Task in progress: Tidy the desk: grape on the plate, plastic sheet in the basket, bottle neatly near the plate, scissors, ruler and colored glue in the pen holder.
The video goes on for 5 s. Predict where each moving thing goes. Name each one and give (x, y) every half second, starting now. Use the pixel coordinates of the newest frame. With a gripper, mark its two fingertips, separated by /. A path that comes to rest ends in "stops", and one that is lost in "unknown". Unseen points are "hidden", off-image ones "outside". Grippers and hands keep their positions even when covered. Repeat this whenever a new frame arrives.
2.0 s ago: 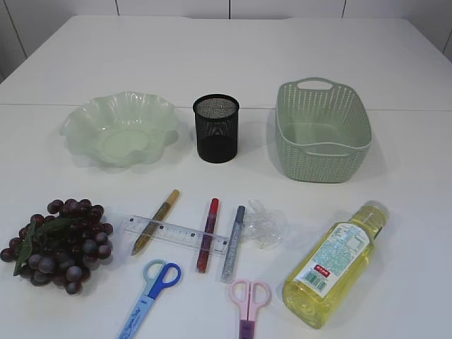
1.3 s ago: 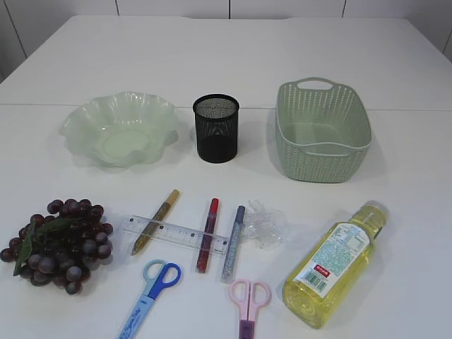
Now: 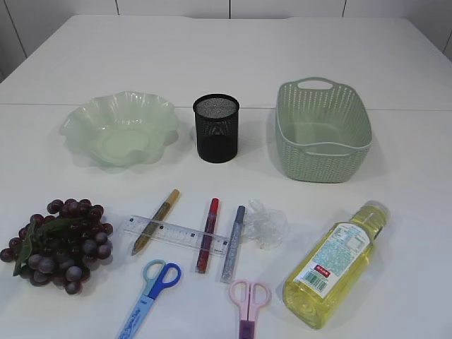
bunch of dark purple grapes: (59, 245) (59, 245) (59, 245) (59, 245) (58, 246) (58, 248) (57, 250) (56, 251) (54, 251) (42, 248) (31, 242)
robot's left gripper: outside outside (2, 182)/(53, 171) (42, 194)/(88, 182) (54, 216)/(98, 205) (63, 230)/(105, 219) (58, 244)/(101, 233) (64, 246)/(106, 234) (61, 241)/(91, 236) (56, 241)/(66, 240) (37, 228)/(48, 227)

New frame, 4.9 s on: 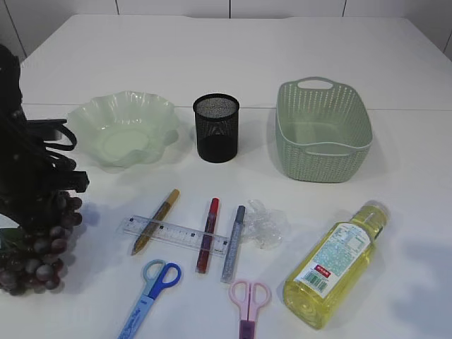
bunch of dark purple grapes: (34, 246) (21, 230) (24, 170) (31, 99) (51, 72) (78, 78) (99, 89) (109, 100) (111, 105) (117, 109) (124, 118)
robot's left gripper: (41, 232)/(52, 231) (20, 216)/(32, 215) (9, 155)/(21, 154) (15, 66)/(26, 64) (44, 59)/(54, 58) (72, 51)/(81, 50) (98, 75)/(106, 75) (110, 87)/(117, 87) (108, 87)/(121, 87) (105, 87)/(124, 87) (104, 84)/(127, 83)

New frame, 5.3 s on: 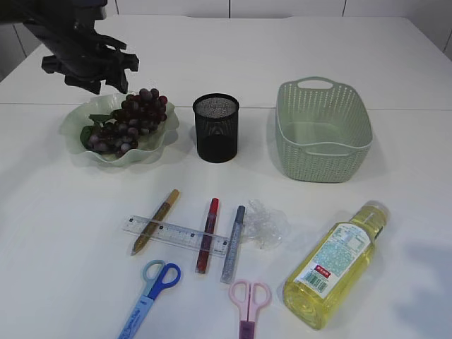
crumpled clear plastic sheet: (265, 225) (265, 225) (265, 225) (265, 225) (265, 225) (265, 225) (265, 225) (266, 225) (270, 225) (277, 225) (278, 225)
robot's left gripper: (102, 87)/(124, 86) (76, 70)/(102, 69) (55, 29)/(84, 28) outside outside outside outside outside outside stops
robot's right gripper: outside outside outside (433, 204)/outside (318, 177)/(363, 174) (288, 192)/(327, 180) (260, 200)/(295, 187) (252, 218)/(284, 204) (252, 217)/(283, 202) (257, 227)/(287, 211) (257, 227)/(288, 212)

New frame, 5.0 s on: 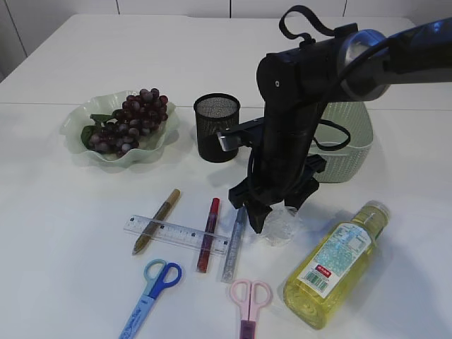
crumpled clear plastic sheet: (278, 225) (276, 227) (273, 230) (261, 212) (245, 166) (277, 112) (321, 91) (336, 90) (328, 120) (318, 147) (316, 147)
robot's right gripper: (258, 227)/(288, 212) (257, 228)/(285, 215) (268, 223)/(274, 220) (266, 207)/(270, 205) (242, 166)/(246, 165) (271, 93)/(276, 93) (337, 81)/(342, 81) (340, 80)/(345, 80) (339, 80)/(349, 80) (331, 80)/(357, 80) (332, 70)/(360, 72)

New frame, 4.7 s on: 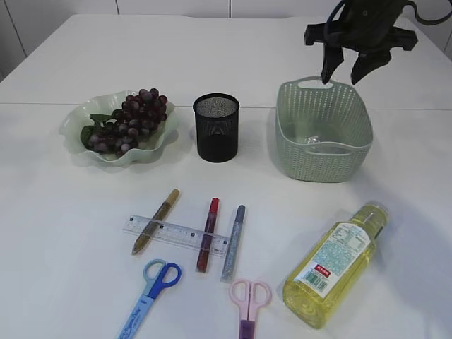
robot's right gripper: (328, 79)/(355, 80) (345, 77)/(376, 79) (381, 125)/(418, 136) (384, 159)/(421, 174) (375, 180)/(411, 194) (372, 182)/(411, 197) (363, 199)/(407, 215) (351, 210)/(393, 227) (350, 205)/(390, 221) (350, 214)/(391, 229) (350, 219)/(386, 233)

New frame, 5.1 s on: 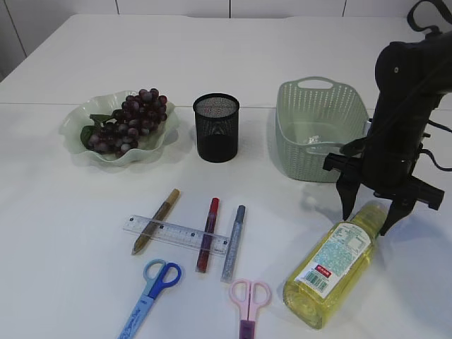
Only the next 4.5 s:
bottle of yellow liquid: (334, 265) (333, 265) (334, 265) (334, 265) (334, 265) (333, 265) (332, 264) (336, 265) (343, 262) (348, 250)
robot's right gripper: (350, 218)/(384, 232) (349, 217)/(383, 230) (345, 215)/(386, 231) (349, 214)/(391, 231) (349, 220)/(390, 238) (336, 228)/(374, 248) (340, 229)/(368, 243) (340, 230)/(365, 240) (341, 229)/(366, 238) (344, 212)/(370, 221)

